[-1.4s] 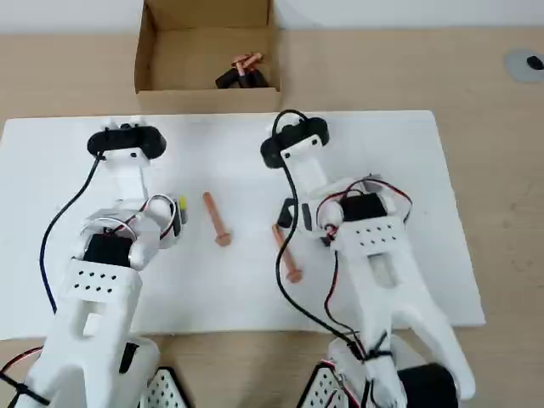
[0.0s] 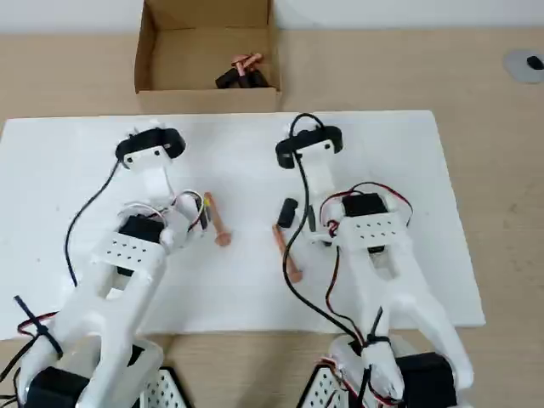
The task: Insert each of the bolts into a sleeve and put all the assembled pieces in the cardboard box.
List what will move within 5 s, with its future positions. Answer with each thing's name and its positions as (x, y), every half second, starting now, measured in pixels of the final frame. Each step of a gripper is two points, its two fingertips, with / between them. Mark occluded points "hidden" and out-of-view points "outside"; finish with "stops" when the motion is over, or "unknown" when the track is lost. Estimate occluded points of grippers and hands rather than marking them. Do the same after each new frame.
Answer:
left gripper: (179, 208)/(207, 199) (185, 211)/(213, 203) (190, 214)/(219, 207) (195, 217)/(224, 213) (198, 219)/(229, 220) (191, 219)/(218, 214) (194, 221)/(220, 212) (195, 210)/(220, 202) (201, 215)/(224, 202) (206, 221)/(223, 211) (204, 222)/(219, 217)
right gripper: (324, 218)/(361, 207) (323, 221)/(360, 209) (323, 224)/(359, 212) (322, 226)/(358, 214) (321, 224)/(356, 210) (325, 221)/(358, 209) (326, 221)/(357, 210) (326, 221)/(345, 214) stops

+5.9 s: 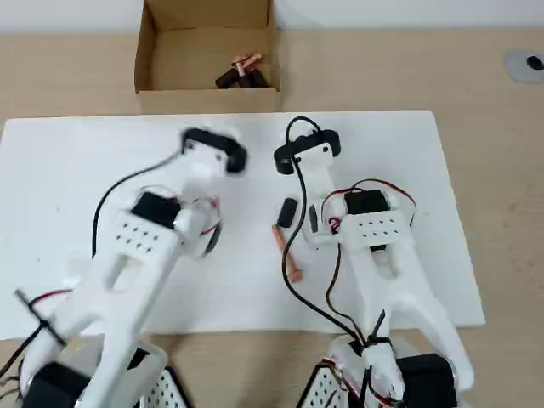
copper-coloured bolt: (204, 224) (187, 254) (181, 259) (180, 259) (180, 259) (180, 262) (180, 265) (175, 250) (162, 205) (149, 159) (152, 135)
left gripper: (197, 221)/(210, 226) (180, 247)/(187, 265) (172, 239)/(191, 246) (157, 236)/(185, 215) (155, 256)/(172, 227) (155, 265)/(165, 238) (157, 268)/(163, 249) (155, 250)/(161, 237) (147, 202)/(157, 191) (139, 153)/(154, 146) (143, 127)/(158, 119)
right gripper: (326, 221)/(342, 215) (326, 221)/(342, 215) (326, 221)/(342, 215) (326, 221)/(342, 215) (326, 221)/(342, 215) (326, 221)/(342, 215) (326, 221)/(342, 215) (320, 213)/(336, 207) (305, 193)/(322, 187) (291, 173)/(309, 166) (275, 172)/(294, 165)

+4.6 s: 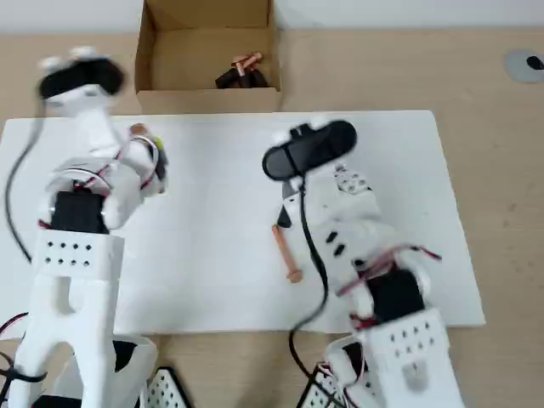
copper-coloured bolt: (146, 150) (153, 131) (179, 140) (188, 174) (184, 197) (188, 204) (194, 208) (195, 210) (183, 208) stops
black sleeve: hidden (276, 171) (245, 196) (216, 222) (209, 231) (210, 235) (212, 239) (212, 241) (205, 236) (202, 233) (202, 232)
left gripper: (138, 144)/(153, 137) (144, 123)/(160, 114) (170, 129)/(185, 123) (176, 163)/(192, 160) (167, 185)/(186, 181) (170, 191)/(190, 187) (177, 194)/(197, 191) (177, 197)/(197, 194) (164, 196)/(185, 191) stops
right gripper: (288, 169)/(306, 162) (272, 172)/(291, 166) (235, 200)/(254, 191) (207, 228)/(226, 216) (200, 237)/(219, 224) (200, 239)/(217, 225) (201, 239)/(215, 223) (199, 240)/(212, 221) (193, 239)/(208, 220) stops

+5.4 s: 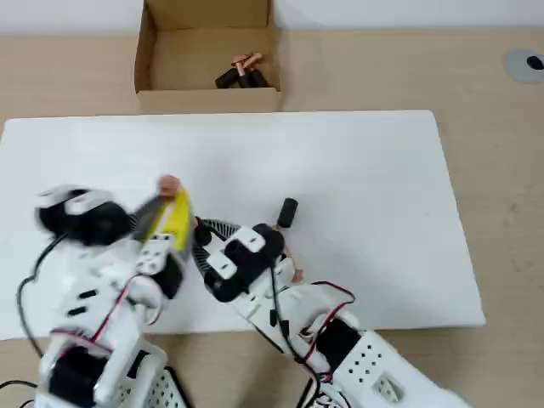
copper-coloured bolt: (183, 205) (188, 208) (196, 220) (206, 222) (220, 170) (234, 119) (244, 75) (241, 66) (247, 67) stops
left gripper: (163, 194)/(183, 188) (171, 198)/(189, 194) (182, 216)/(200, 215) (189, 222)/(216, 224) (175, 207)/(200, 206) (162, 191)/(184, 189) (153, 179)/(174, 175) (164, 183)/(186, 180) (167, 186)/(190, 183) stops
right gripper: (192, 238)/(207, 219) (195, 238)/(209, 219) (196, 237)/(209, 219) (199, 228)/(213, 210) (213, 177)/(228, 164) (226, 126)/(243, 117) (236, 84)/(254, 78) (234, 77)/(253, 72) (240, 78)/(262, 70) (249, 89)/(279, 78) (281, 135)/(312, 122)

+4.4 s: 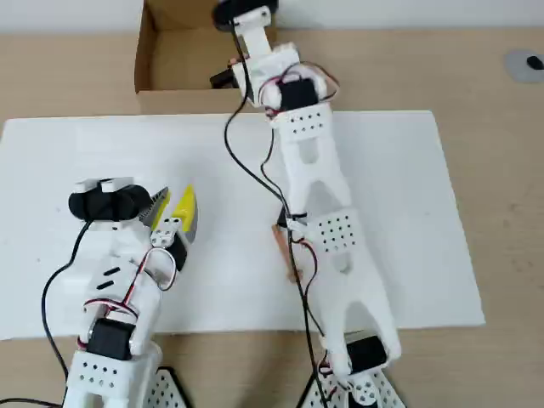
left gripper: (167, 187)/(190, 184) (167, 187)/(190, 184) (167, 188)/(190, 184) (160, 185)/(182, 179) (173, 199)/(197, 193) (194, 218)/(220, 212) (181, 212)/(205, 201) (171, 211)/(191, 196) stops
right gripper: (243, 80)/(272, 70) (274, 126)/(305, 113) (305, 172)/(339, 156) (312, 202)/(347, 187) (314, 206)/(350, 201) (300, 205)/(333, 198) (297, 201)/(330, 199) (284, 203)/(316, 209) (279, 205)/(309, 214) (281, 207)/(310, 216) (280, 209)/(302, 215)

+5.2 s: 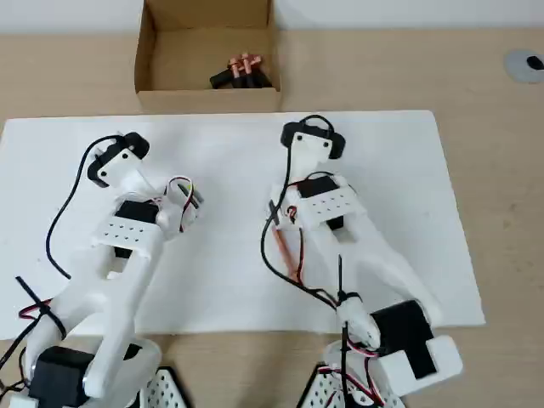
black sleeve: hidden hidden hidden (328, 169) (388, 157) (425, 163) stops
thin white paper sheet: (208, 226) (206, 228) (205, 230) (204, 231) (204, 231) (204, 231) (204, 231) (204, 231) (204, 231) (204, 231) (194, 241)
left gripper: (169, 213)/(189, 197) (181, 217)/(202, 203) (197, 221)/(220, 219) (223, 225)/(243, 241) (262, 219)/(274, 241) (276, 204)/(298, 213) (272, 212)/(300, 202) (267, 227)/(291, 214) (264, 235)/(287, 223) (261, 241)/(283, 229) (256, 243)/(273, 234)
right gripper: (279, 210)/(297, 214) (279, 208)/(297, 211) (290, 194)/(309, 196) (316, 170)/(337, 173) (376, 153)/(397, 160) (414, 156)/(435, 165) stops

